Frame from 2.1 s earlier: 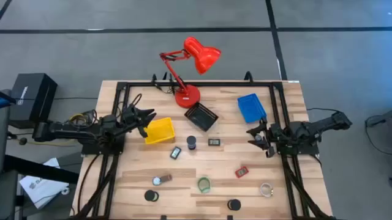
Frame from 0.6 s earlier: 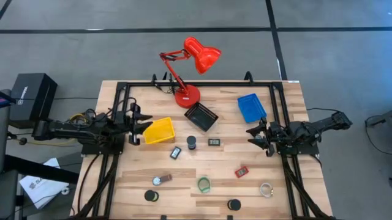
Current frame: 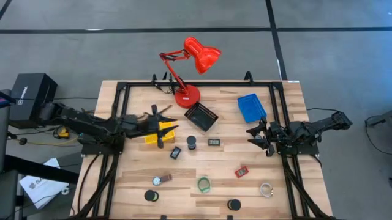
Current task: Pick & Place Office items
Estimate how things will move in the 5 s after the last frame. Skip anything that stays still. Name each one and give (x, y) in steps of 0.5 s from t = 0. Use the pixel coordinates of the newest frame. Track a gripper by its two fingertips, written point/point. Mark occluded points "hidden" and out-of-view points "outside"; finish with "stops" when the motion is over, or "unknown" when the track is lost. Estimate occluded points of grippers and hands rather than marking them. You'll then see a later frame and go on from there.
robot's left gripper: (179, 120)/(179, 125) (179, 125)/(181, 130) (173, 148)/(174, 153) (159, 176)/(157, 182) (154, 187)/(151, 192) (157, 186)/(154, 192) (167, 176)/(163, 187) (168, 190)/(164, 203) (158, 193)/(156, 204) (155, 188)/(153, 200) (153, 186)/(151, 198)

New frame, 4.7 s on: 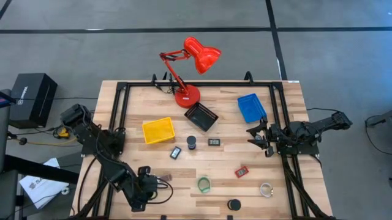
black-capped bottle with green label: (151, 196) (151, 195) (151, 194) (151, 190) (153, 176) (156, 149) (154, 129) hidden hidden (146, 129) (146, 129)
robot's left gripper: (153, 187)/(151, 199) (152, 187)/(151, 199) (152, 188)/(151, 198) (153, 187)/(152, 197) (155, 174)/(156, 183) (156, 141)/(159, 150) (149, 124)/(154, 130) (144, 126)/(151, 131) stops

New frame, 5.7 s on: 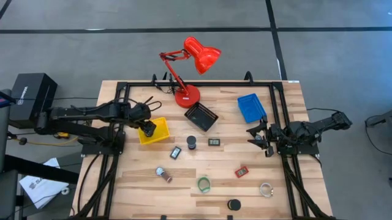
robot's left gripper: (144, 121)/(152, 126) (154, 116)/(160, 121) (173, 129)/(176, 137) (180, 143)/(182, 150) (181, 153)/(183, 160) (179, 155)/(182, 162) (174, 147)/(178, 153) (172, 148)/(177, 154) (173, 150)/(178, 156) stops

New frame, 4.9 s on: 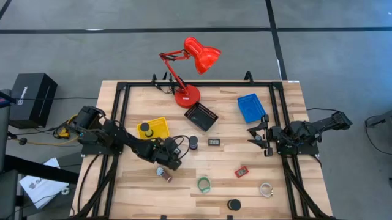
small black digital clock: (176, 153) (176, 149) (175, 131) (183, 115) (193, 108) (197, 109) (197, 111) (194, 114) (191, 115) stops
black basket: (202, 117) (202, 117) (202, 117) (202, 117) (202, 117) (202, 117) (202, 117) (199, 118) (195, 118) stops
robot's left gripper: (174, 151)/(178, 155) (175, 145)/(179, 149) (175, 126)/(179, 130) (182, 111)/(186, 115) (195, 107)/(198, 111) (201, 106)/(203, 110) (198, 110)/(201, 114) (193, 113)/(196, 117) (191, 112)/(195, 117) (191, 111)/(195, 117) (194, 105)/(198, 111)

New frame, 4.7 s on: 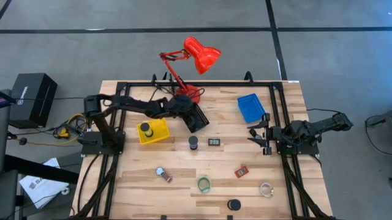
robot's left gripper: (192, 107)/(196, 113) (194, 111)/(196, 116) (188, 128)/(189, 133) (188, 127)/(189, 133) stops
robot's right gripper: (247, 138)/(247, 128) (247, 138)/(247, 128) (247, 138)/(247, 128) (247, 138)/(247, 128) (251, 127)/(252, 118) (250, 115)/(254, 108) (248, 118)/(251, 111) (238, 120)/(242, 113) (243, 128)/(248, 123) (248, 133)/(254, 128) (251, 134)/(257, 130)

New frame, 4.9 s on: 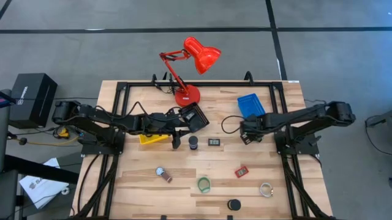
watch with black strap: (256, 136) (256, 136) (255, 135) (250, 134) (242, 133) hidden hidden hidden hidden hidden (248, 115)
robot's right gripper: (250, 134)/(257, 130) (251, 133)/(255, 130) (251, 130)/(253, 128) (249, 129)/(251, 127) (233, 126)/(235, 124) (235, 113)/(237, 111) (249, 112)/(252, 110) (246, 111)/(249, 110) (244, 112)/(246, 110) (243, 111)/(249, 108) (241, 108)/(248, 104)

